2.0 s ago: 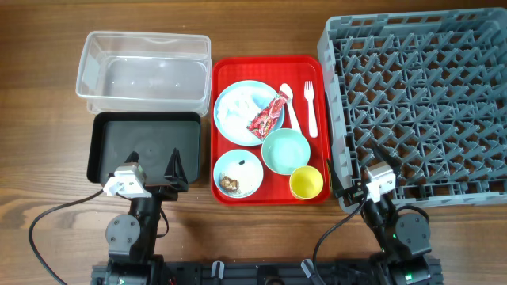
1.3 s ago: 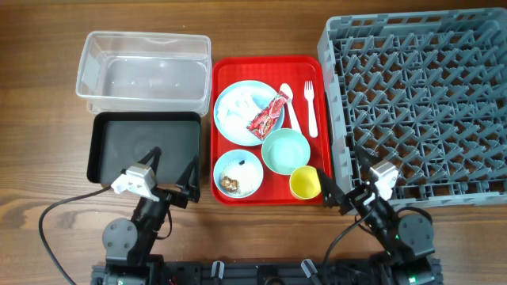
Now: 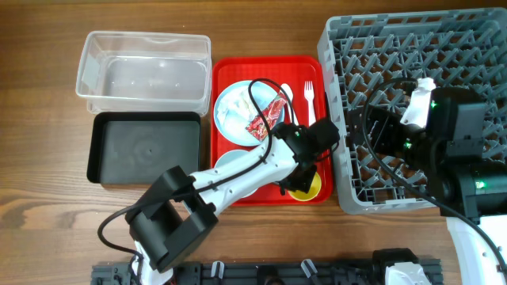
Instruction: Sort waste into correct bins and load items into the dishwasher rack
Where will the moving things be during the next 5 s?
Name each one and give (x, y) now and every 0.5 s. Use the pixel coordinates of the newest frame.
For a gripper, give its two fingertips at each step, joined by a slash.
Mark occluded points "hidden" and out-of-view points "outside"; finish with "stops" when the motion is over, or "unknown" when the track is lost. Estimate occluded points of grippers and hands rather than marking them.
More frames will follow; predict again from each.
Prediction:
yellow cup: (304, 184) (270, 108) (276, 114) (349, 112) (373, 157) (368, 163) stops
light blue bowl: (238, 173) (237, 175) (237, 175) (237, 175) (237, 175) (236, 175) (236, 175) (228, 170) (200, 154) (172, 138) (200, 154)
brown food scrap: hidden (229, 186) (229, 186) (229, 186) (229, 186) (229, 186) hidden hidden hidden (158, 161) hidden
white rice: hidden (240, 177) (240, 177) (240, 177) (240, 177) (240, 177) hidden hidden hidden (168, 157) (168, 154)
robot's left gripper: (291, 183)/(291, 183) (262, 114)/(262, 113) (271, 121)/(271, 121) (250, 111)/(264, 105) (226, 123)/(254, 116) (240, 170)/(263, 172) (257, 181)/(279, 189) (254, 183)/(254, 183) (177, 124)/(177, 124) (172, 126)/(172, 126) (250, 159)/(250, 159)
robot's right gripper: (350, 115)/(388, 126) (279, 135)/(292, 105) (268, 132)/(274, 102) (345, 119)/(363, 116) (367, 139)/(396, 153) (372, 115)/(397, 128) stops

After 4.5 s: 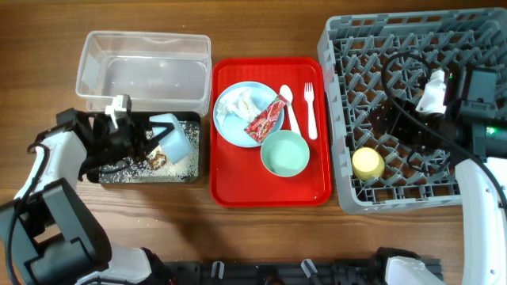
light blue bowl: (172, 138) (200, 154) (228, 171) (239, 177) stops
red wrapper: (267, 118) (266, 119) (266, 119) (264, 119) (263, 119) hidden hidden hidden (135, 80) hidden (135, 80)
crumpled white napkin: (238, 106) hidden hidden hidden hidden hidden hidden (189, 85) hidden (189, 85) (189, 85)
robot's left gripper: (172, 126)/(172, 126) (250, 159)/(250, 159) (232, 95)/(259, 96) (239, 104)/(239, 104) (175, 67)/(208, 60) (256, 110)/(278, 119) (234, 71)/(234, 71) (157, 59)/(189, 52) (185, 116)/(232, 117) (125, 110)/(173, 109) (134, 151)/(174, 151)
robot's right gripper: (371, 116)/(398, 130) (370, 116)/(398, 130) (370, 115)/(398, 129) (369, 116)/(398, 130) (369, 116)/(398, 130) (369, 116)/(398, 130) (369, 117)/(398, 131) (369, 117)/(398, 131) (361, 106)/(397, 114) stops

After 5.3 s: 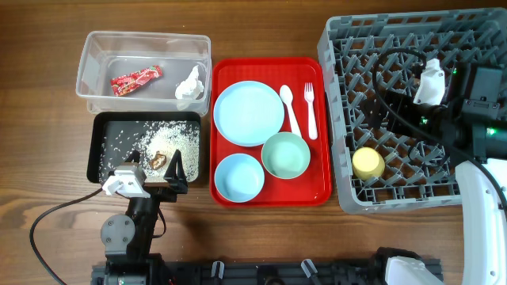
green bowl: (285, 155) (285, 155) (285, 155) (337, 127) (425, 79) (419, 84) (400, 97) stops
robot's right gripper: (363, 105)/(399, 114) (292, 137)/(325, 133) (297, 155)/(306, 153) (379, 93)/(380, 93) (450, 65)/(451, 65) (446, 87)/(447, 87) (329, 114)/(352, 102) (259, 170)/(272, 162) (409, 68)/(409, 69) outside outside

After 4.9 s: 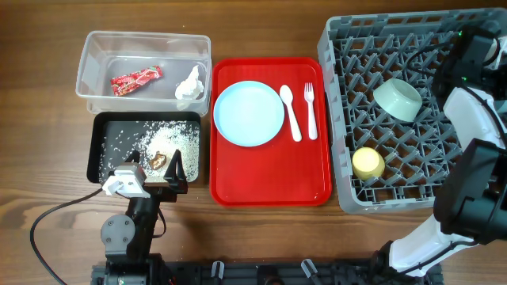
light blue plate: (249, 113) (248, 118) (246, 123) (268, 112) (380, 36) (379, 40) (378, 44) (376, 48) stops
robot's right gripper: outside (438, 67)/(464, 58) (265, 118)/(292, 114) (281, 138)/(281, 139) (434, 26)/(434, 26) (370, 36)/(393, 24) (270, 119)/(296, 108) (287, 120)/(290, 120) (286, 126)/(291, 125) (296, 107)/(297, 106) (355, 65)/(356, 65)

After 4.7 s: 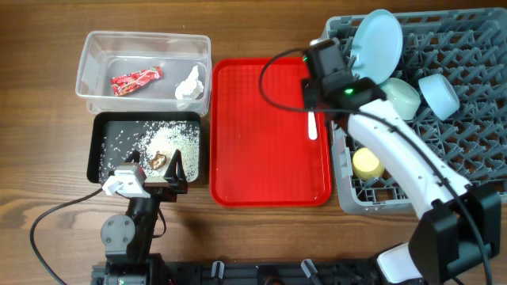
white plastic fork: (311, 110) (308, 110) (306, 110) (304, 110) (318, 104) (331, 98) (342, 93) stops
robot's right gripper: (326, 80)/(327, 80) (338, 83)/(359, 79) (291, 113)/(308, 109) (301, 113)/(306, 112) (318, 77)/(320, 76) (339, 70)/(362, 66) (343, 128)/(392, 106) (348, 155)/(395, 141) (341, 152)/(383, 142) stops

